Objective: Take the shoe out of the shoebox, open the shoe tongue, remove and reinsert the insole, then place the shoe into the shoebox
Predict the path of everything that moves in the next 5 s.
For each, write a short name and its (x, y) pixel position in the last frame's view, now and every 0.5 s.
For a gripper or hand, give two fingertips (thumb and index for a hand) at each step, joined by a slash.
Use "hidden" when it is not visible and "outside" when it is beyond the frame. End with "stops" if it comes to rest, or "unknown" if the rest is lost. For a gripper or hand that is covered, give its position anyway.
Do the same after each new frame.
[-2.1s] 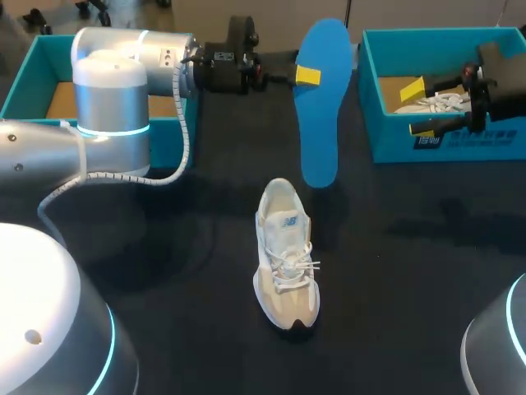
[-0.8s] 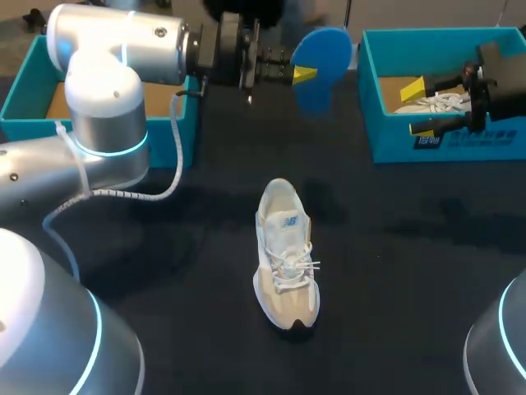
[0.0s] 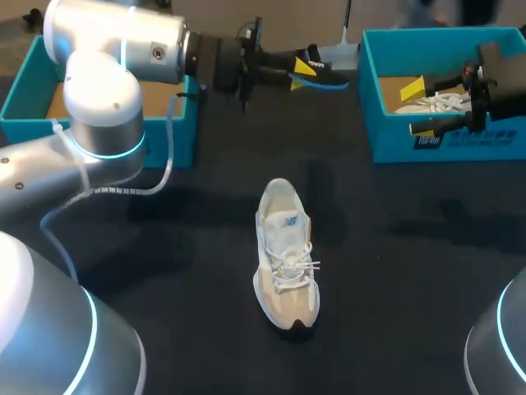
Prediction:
black and blue insole: (319, 72) (325, 79) (332, 81) (338, 84) (344, 85) (348, 85) (349, 87) (350, 89) (350, 90) (348, 86) (341, 79)
robot's left gripper: (315, 76)/(314, 79) (321, 83)/(320, 85) (331, 85)/(330, 86) (336, 94)/(336, 96) (341, 95)/(341, 97) (345, 95)/(345, 96) (346, 95)/(346, 97) (348, 97)/(348, 100) (335, 79)/(328, 106) (304, 72)/(296, 115) (279, 81)/(272, 130)
robot's right gripper: (401, 100)/(410, 129) (401, 100)/(410, 129) (399, 97)/(406, 127) (373, 98)/(381, 127) (360, 101)/(363, 117) (353, 107)/(353, 112) (350, 107)/(350, 109) (350, 107)/(350, 109) (353, 111)/(353, 112) (352, 114)/(352, 114) (343, 114)/(343, 114)

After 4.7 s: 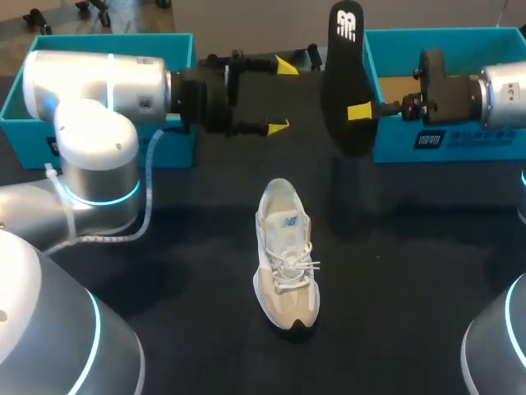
black and blue insole: (348, 84) (337, 76) (329, 81) (329, 79) (323, 83) (311, 95) (299, 109) (288, 120) (280, 128) (274, 137) (272, 143)
robot's left gripper: (295, 75)/(287, 121) (277, 92)/(268, 140) (268, 111)/(257, 157) (269, 112)/(257, 157) (256, 139)/(246, 182) (249, 164)/(240, 205) (249, 179)/(239, 219) (249, 192)/(240, 231) (248, 202)/(242, 241) (250, 201)/(245, 239) (255, 197)/(250, 235)
robot's right gripper: (348, 115)/(348, 116) (341, 114)/(340, 114) (334, 122)/(333, 122) (333, 120)/(333, 119) (328, 128)/(328, 127) (311, 145)/(310, 144) (296, 160)/(296, 159) (294, 161)/(293, 160) (284, 169)/(284, 168) (275, 178)/(275, 177) (274, 183)/(274, 182)

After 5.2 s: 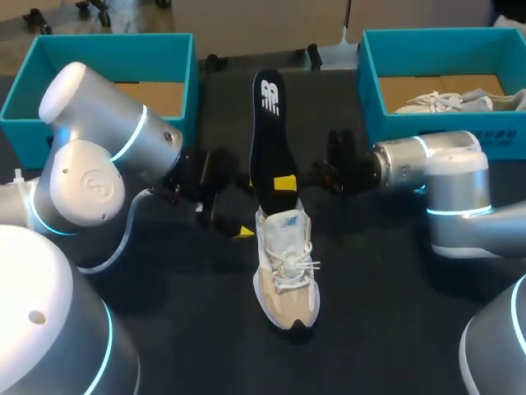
black and blue insole: (272, 146) (272, 152) (273, 159) (274, 166) (275, 173) (275, 180) (276, 182) (277, 184) (279, 191) (280, 196) (279, 196)
hand on the left: outside outside (262, 30)/(257, 39) (252, 42)/(245, 50) (241, 54)/(234, 62) (231, 66)/(222, 73) (235, 61)/(226, 71) (239, 56)/(229, 69) (208, 45)/(199, 56) (122, 45)/(109, 54) (39, 67)/(19, 70)
hand on the right: outside outside outside outside outside (364, 48)/(370, 59) (366, 50)/(373, 62) (369, 53)/(375, 65) (344, 60)/(349, 70) (263, 67)/(271, 79) (182, 68)/(197, 89)
robot's right gripper: (274, 184)/(274, 184) (274, 189)/(273, 188) (275, 197)/(275, 196) (276, 209)/(276, 209) (279, 216)/(279, 216) (277, 215)/(276, 212) (275, 207)/(274, 202) (274, 200)/(273, 199) (278, 218)/(278, 218) (278, 215)/(277, 212) (274, 202)/(273, 201)

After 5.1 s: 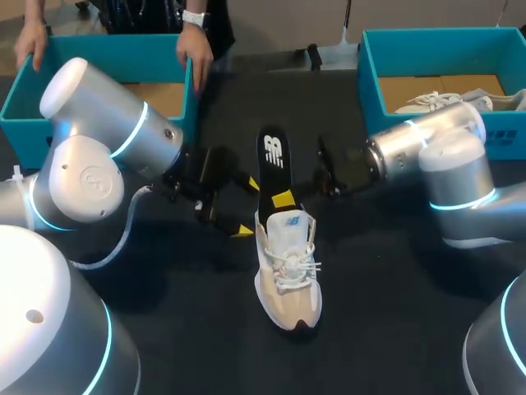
black and blue insole: (279, 197) (280, 211) (281, 213) (281, 213) (283, 224) (284, 230) (284, 230) (284, 238) stops
hand on the left: (37, 70)/(18, 71) (37, 74)/(18, 70) (39, 72)/(18, 72) (72, 55)/(61, 61) (205, 62)/(228, 69) (302, 56)/(324, 45) (394, 61)/(408, 56) (420, 60)/(418, 63) (423, 54)/(412, 61) (316, 35)/(305, 42) outside
hand on the right: (182, 67)/(197, 91) (183, 69)/(198, 95) (178, 30)/(195, 39) outside outside outside outside (510, 49)/(523, 43) (509, 50)/(523, 44) (464, 34)/(478, 35) (288, 34)/(296, 55)
robot's right gripper: (274, 204)/(273, 203) (275, 224)/(275, 223) (275, 219)/(273, 216) (272, 207)/(271, 205) (273, 222)/(273, 221) (273, 228)/(272, 227) (274, 214)/(273, 213) (274, 223)/(274, 223) (273, 223)/(273, 223) (272, 220)/(272, 219) (276, 229)/(276, 228)

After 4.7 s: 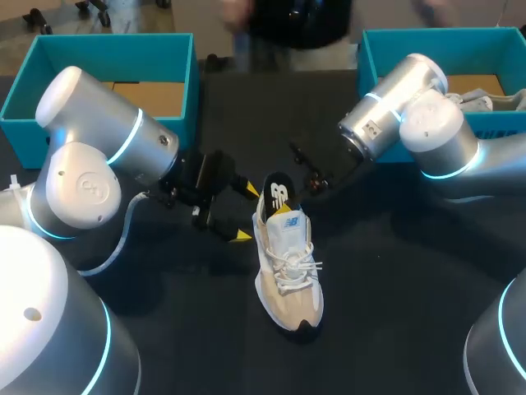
black and blue insole: (285, 238) (285, 242) (285, 245) (287, 246) (287, 249) (287, 253) stops
hand on the right: (434, 23)/(448, 28) (228, 43)/(237, 67) (159, 65)/(178, 78) (63, 54)/(82, 59) outside outside outside outside outside outside outside
robot's left gripper: (254, 200)/(248, 237) (254, 199)/(247, 236) (253, 199)/(247, 237) (252, 199)/(246, 237) (252, 199)/(246, 237) (252, 198)/(246, 236) (251, 196)/(245, 234) (249, 195)/(244, 234) (244, 198)/(242, 238) (237, 198)/(237, 239) (229, 190)/(229, 230)
robot's right gripper: (275, 224)/(275, 223) (276, 232)/(277, 231) (278, 240)/(278, 240) (272, 234)/(273, 235) (273, 218)/(274, 218) (271, 222)/(271, 222) (270, 228)/(271, 227) (269, 213)/(270, 211) (265, 203)/(264, 197) (273, 180)/(273, 175) (289, 176)/(289, 176)

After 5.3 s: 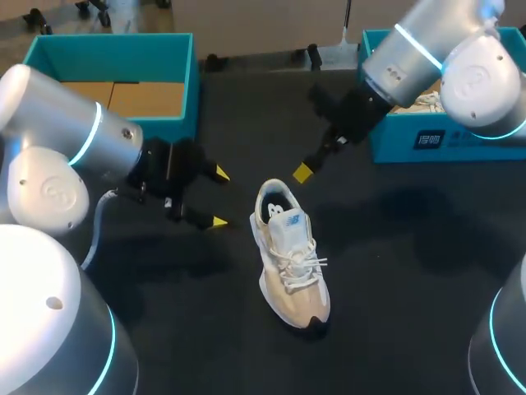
robot's right gripper: (298, 180)/(298, 180) (295, 179)/(295, 179) (292, 185)/(292, 185) (277, 200)/(277, 200) (275, 207)/(275, 207) (280, 220)/(280, 220) (282, 230)/(282, 230) (283, 232)/(283, 232) (276, 220)/(276, 220) (278, 222)/(278, 222) (277, 217)/(277, 217)

